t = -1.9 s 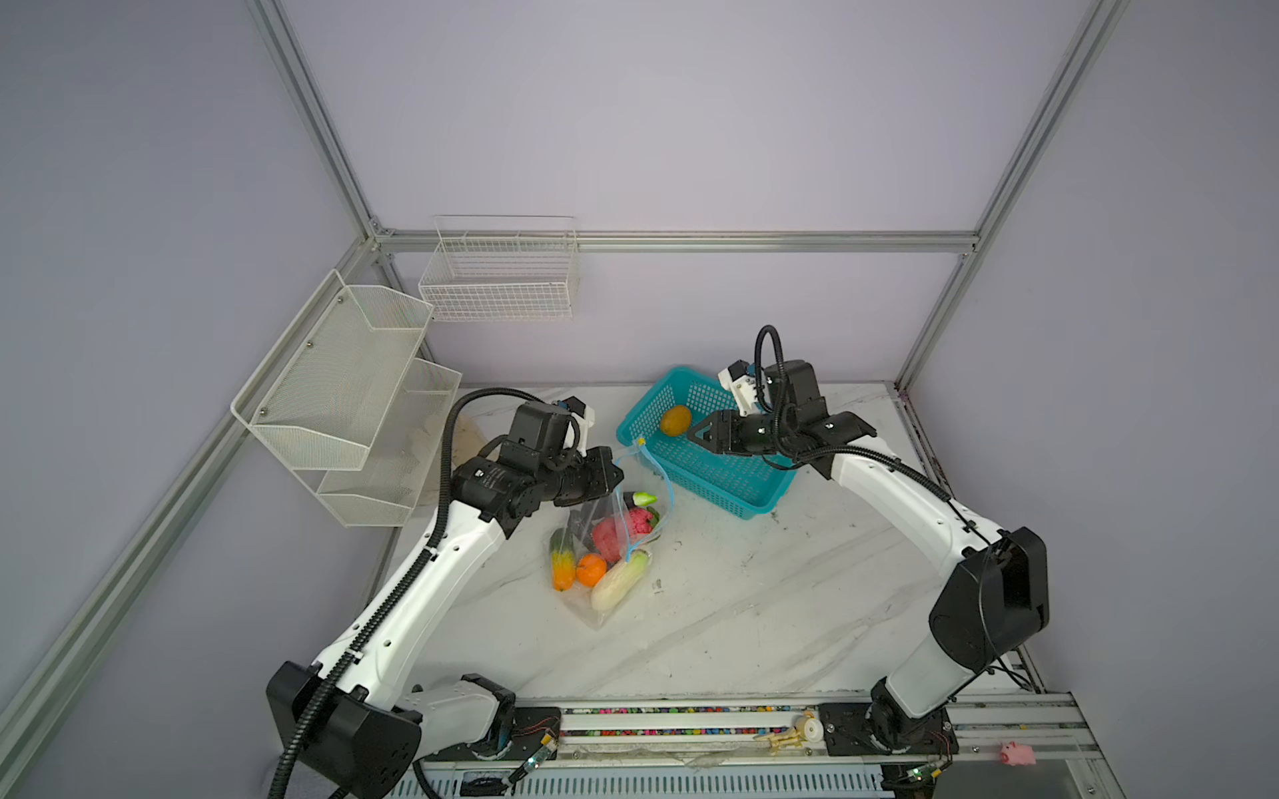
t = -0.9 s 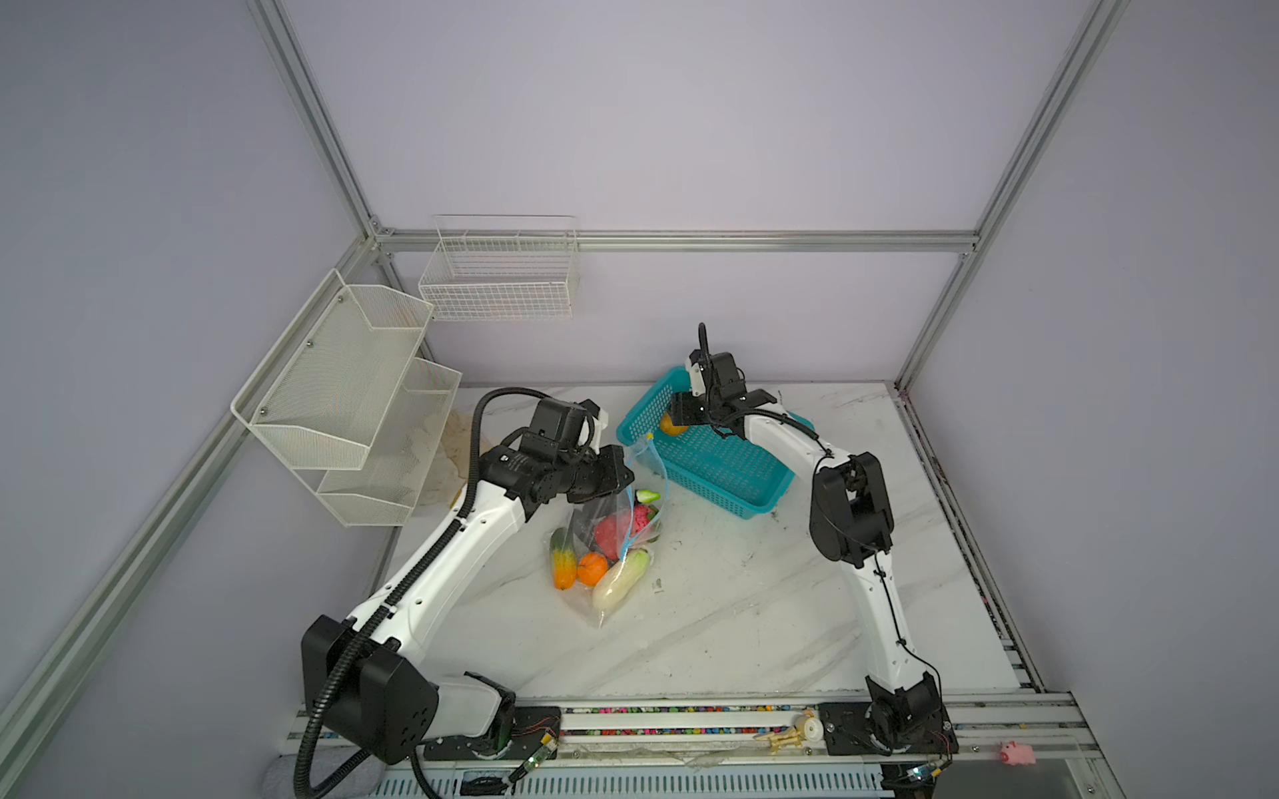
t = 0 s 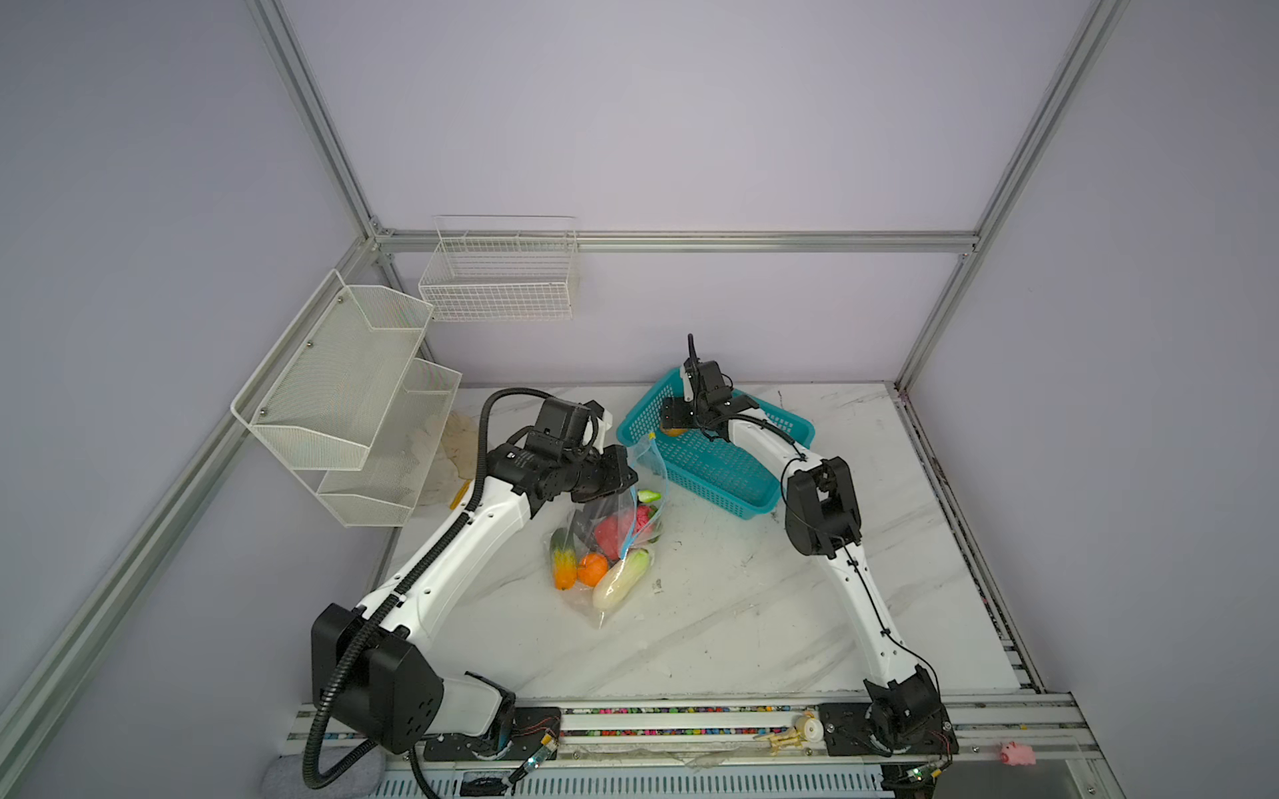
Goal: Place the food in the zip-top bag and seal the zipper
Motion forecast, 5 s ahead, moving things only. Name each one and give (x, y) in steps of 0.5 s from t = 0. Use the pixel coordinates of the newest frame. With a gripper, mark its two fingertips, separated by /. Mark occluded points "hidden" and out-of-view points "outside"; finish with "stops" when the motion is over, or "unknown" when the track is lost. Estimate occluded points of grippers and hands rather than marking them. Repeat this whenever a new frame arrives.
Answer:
yellow-orange mango: (675, 421) (675, 421) (675, 421) (678, 419) (683, 414) (694, 405) (705, 412) (690, 437) (669, 461) (659, 473) (658, 493)
robot's right gripper: (660, 412)/(691, 411) (659, 416)/(691, 416) (661, 421)/(690, 420) (666, 422)/(692, 422) (671, 414)/(695, 413) (680, 409)/(705, 408) (691, 416)/(717, 415) (677, 448)/(701, 443) (654, 478)/(677, 469) (646, 489)/(669, 480) (637, 499)/(664, 487)

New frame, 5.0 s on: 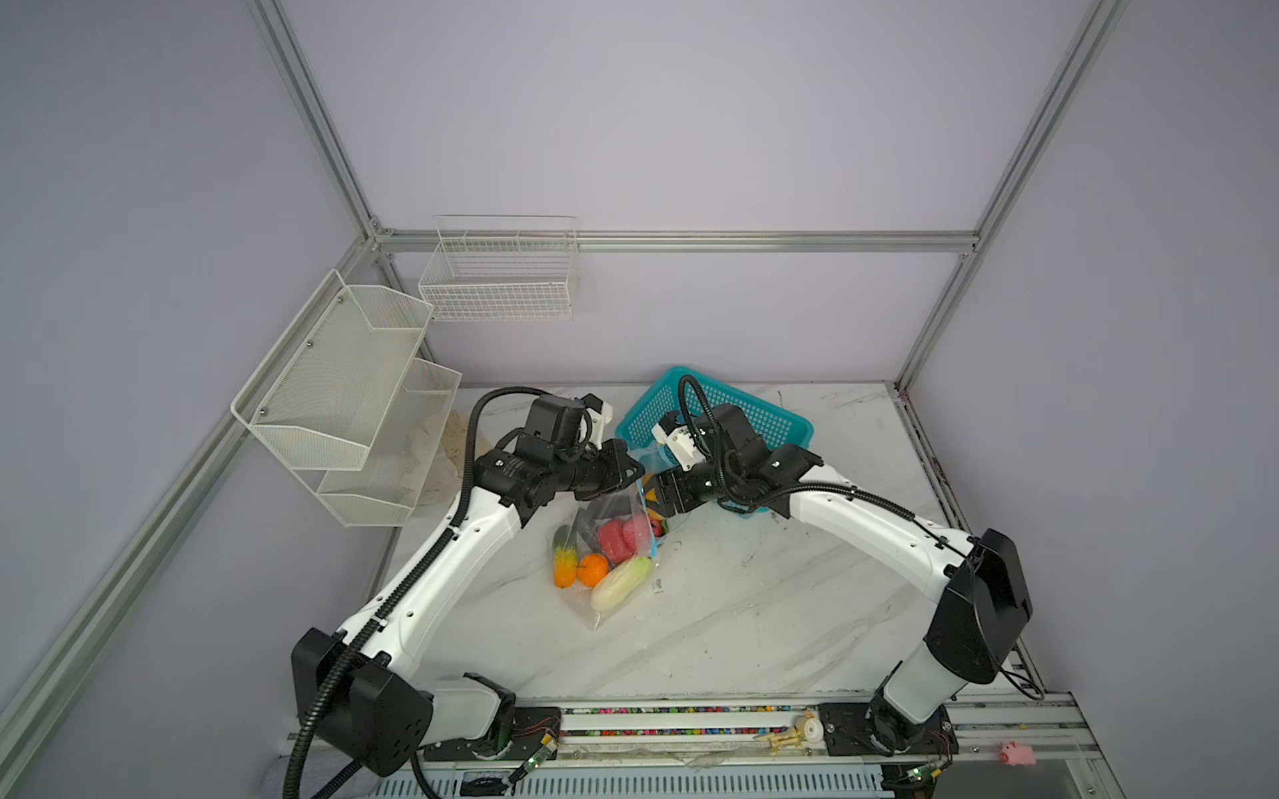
yellow-orange mango: (658, 493) (659, 515) (659, 513) (659, 513) (657, 513) (652, 512) (645, 499) (643, 477) (636, 475) (608, 507) (610, 577)
clear zip-top bag with blue zipper: (614, 531) (616, 533) (618, 533) (618, 533) (617, 533) (615, 530) (616, 516) (633, 491) (626, 485) (630, 477) (610, 529)
pale green cabbage: (621, 585) (621, 585) (621, 585) (621, 585) (622, 585) (624, 582) (637, 563) (666, 527) (655, 523) (664, 505) (647, 569)
small round orange: (592, 569) (592, 569) (592, 569) (592, 569) (592, 569) (592, 569) (608, 558) (638, 529) (624, 527) (633, 515) hidden
orange and green papaya: (564, 559) (564, 559) (564, 559) (564, 559) (564, 559) (564, 560) (579, 559) (613, 541) (598, 539) (616, 533) (582, 595)
dark eggplant: (588, 529) (588, 529) (588, 529) (588, 529) (587, 529) (585, 530) (588, 526) (608, 511) (596, 511) (592, 503) (567, 545)
red apple: (614, 539) (614, 539) (614, 539) (614, 539) (613, 539) (611, 539) (613, 526) (626, 503) (618, 501) (630, 481) (604, 543)
pink peach: (642, 531) (633, 537) (632, 537) (632, 537) (631, 537) (629, 534) (628, 522) (639, 501) (633, 497) (639, 473) (630, 529)
robot's left gripper: (643, 471)/(644, 471) (643, 471)/(643, 470) (643, 471)/(643, 470) (643, 471)/(643, 470) (643, 471)/(643, 470) (642, 470)/(642, 470) (632, 469)/(633, 469) (622, 461)/(623, 460) stops
robot's right gripper: (637, 499)/(664, 487) (637, 492)/(667, 480) (680, 465)/(711, 461) (675, 494)/(697, 497) (675, 499)/(683, 500) (671, 487)/(673, 487) (652, 457)/(654, 457) (639, 425)/(641, 425) (637, 415)/(639, 415) (622, 403)/(624, 403) (615, 429)/(631, 424)

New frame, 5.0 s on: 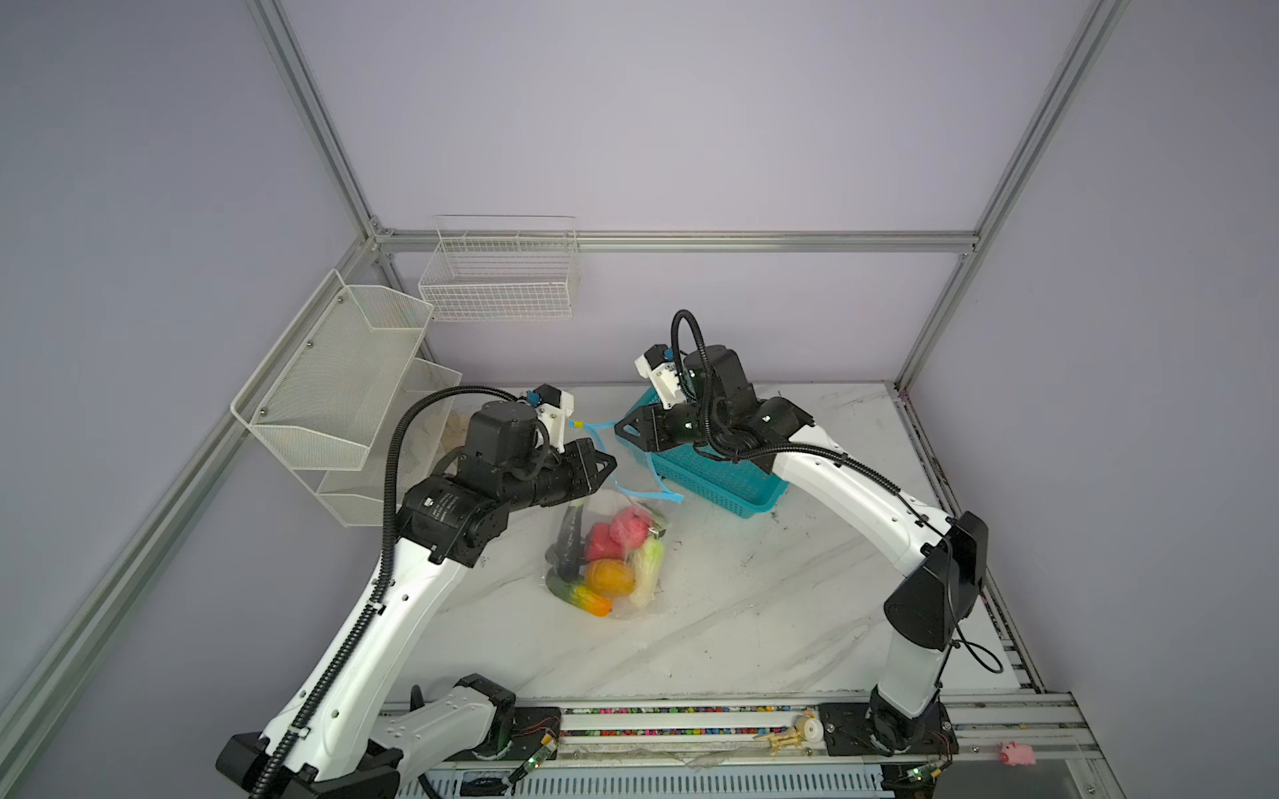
yellow-orange mango: (610, 577) (606, 575) (604, 573) (604, 573) (603, 573) (602, 573) (610, 572) (618, 568) (630, 555) (633, 553) (647, 547)
clear zip-top bag with blue zipper: (610, 529) (613, 530) (616, 531) (616, 531) (616, 531) (616, 531) (617, 524) (618, 515) (618, 505) (626, 501) (636, 499)
pale green cabbage: (647, 569) (645, 576) (643, 581) (643, 581) (643, 581) (642, 581) (649, 570) (652, 557) (661, 531) (668, 527) (679, 523)
orange and green papaya: (582, 595) (580, 591) (580, 587) (580, 587) (580, 587) (580, 587) (596, 586) (605, 582) (618, 571) (621, 571) (636, 567)
dark eggplant: (567, 545) (573, 543) (578, 541) (578, 541) (578, 541) (578, 541) (582, 539) (583, 534) (582, 531) (588, 529) (600, 529)
red apple: (604, 543) (609, 541) (614, 539) (614, 539) (614, 539) (614, 539) (614, 536) (612, 531) (610, 523) (618, 519) (630, 517)
pink peach: (630, 529) (634, 533) (637, 535) (637, 535) (637, 535) (637, 535) (630, 531) (626, 523) (626, 511) (636, 509) (647, 505)
robot's left gripper: (615, 463)/(615, 463) (617, 469)/(618, 469) (622, 466)/(623, 465) (622, 465)/(623, 465) (622, 465)/(623, 465) (623, 466)/(623, 465) (603, 470)/(622, 463) (557, 445)/(602, 437) (545, 414)/(600, 414) (523, 431)/(574, 450) (520, 447)/(552, 459)
robot's right gripper: (615, 430)/(629, 426) (666, 442)/(689, 420) (676, 525)/(693, 504) (670, 518)/(675, 510) (668, 527)/(676, 517) (672, 522)/(673, 521) (663, 497)/(664, 496) (643, 473)/(643, 471) (652, 463)/(652, 461) (677, 452)/(677, 450) (690, 448)/(690, 446)

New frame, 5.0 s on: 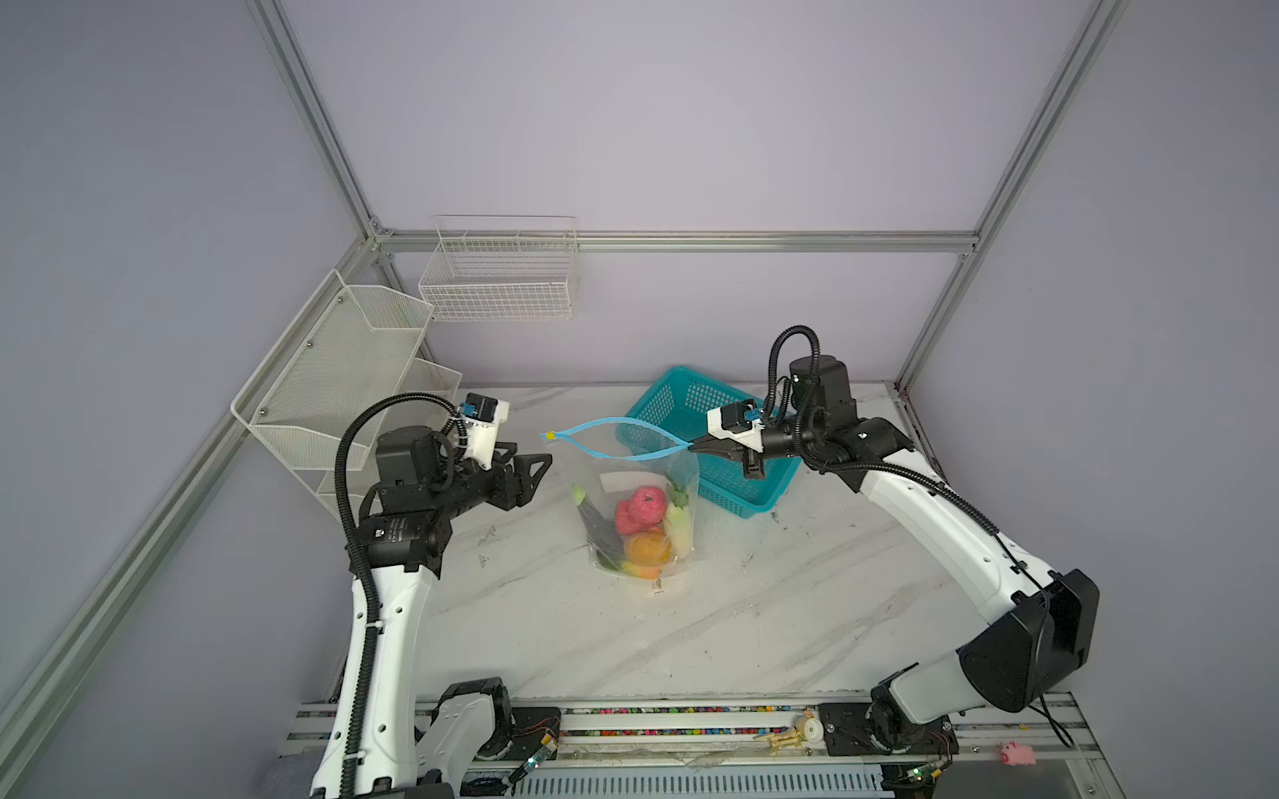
robot's left gripper: (521, 447)/(552, 459) (543, 447)/(563, 462) (548, 434)/(563, 447) (556, 430)/(561, 436) (560, 440)/(563, 444) (562, 441)/(563, 441) (555, 451)/(556, 451) (557, 457)/(558, 458) (569, 463)/(569, 463) (578, 474)/(579, 475) (581, 482)/(582, 483)
robot's right gripper: (690, 448)/(690, 446) (692, 451)/(692, 450) (694, 450)/(694, 448) (694, 449)/(694, 448) (694, 449)/(694, 447) (695, 448)/(695, 446) (696, 447)/(696, 445) (693, 462)/(691, 425) (650, 480)/(644, 424) (594, 488)/(587, 447) (593, 480)/(589, 461)

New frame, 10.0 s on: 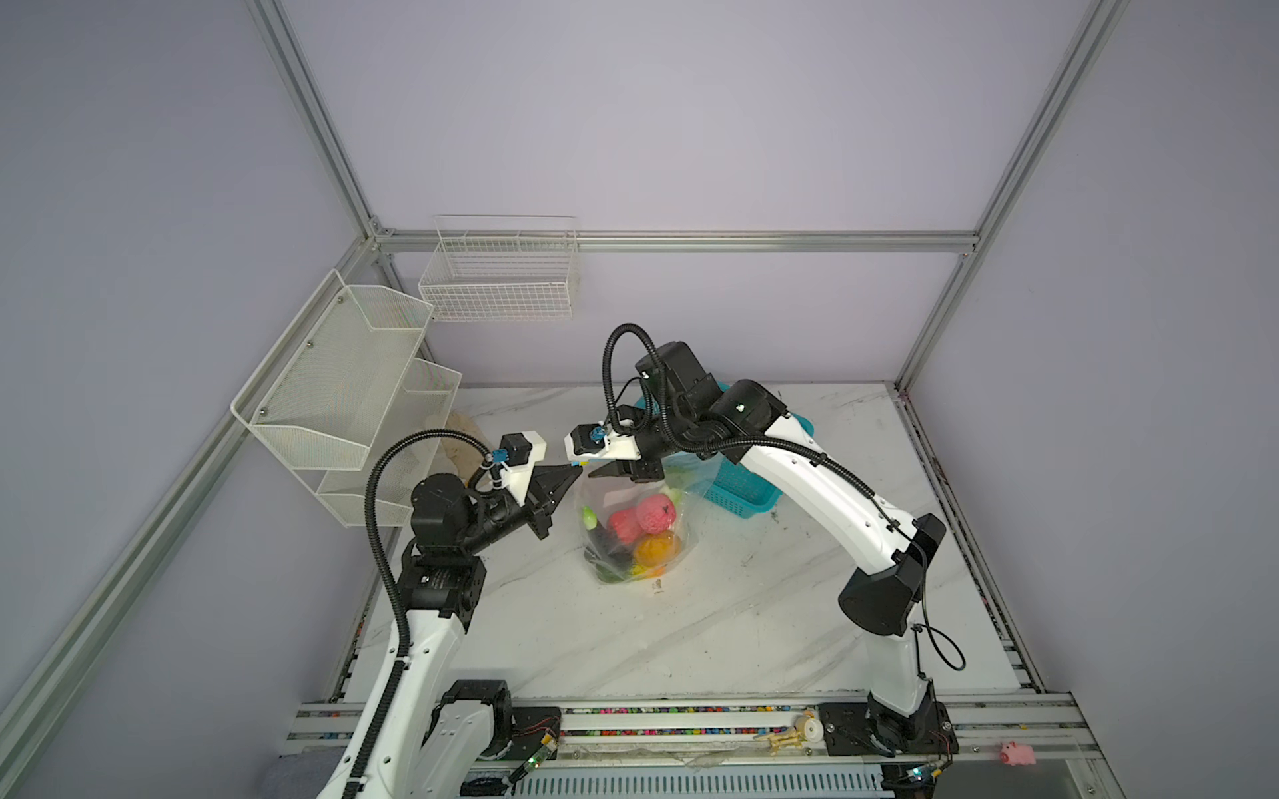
robot's left gripper: (579, 467)/(580, 468) (580, 467)/(580, 468) (579, 466)/(580, 467) (577, 465)/(577, 466) (570, 462)/(571, 463) (565, 455)/(582, 470) (582, 444)/(593, 458) (598, 452)/(602, 458) (599, 452)/(607, 465) (602, 456)/(602, 457) (590, 446)/(591, 447)
robot's right gripper: (589, 477)/(585, 456) (581, 465)/(579, 457) (581, 471)/(578, 458) (581, 466)/(580, 459) (584, 462)/(583, 456) (599, 453)/(598, 447) (601, 455)/(600, 449) (603, 456)/(602, 450) (604, 452)/(603, 446) stops

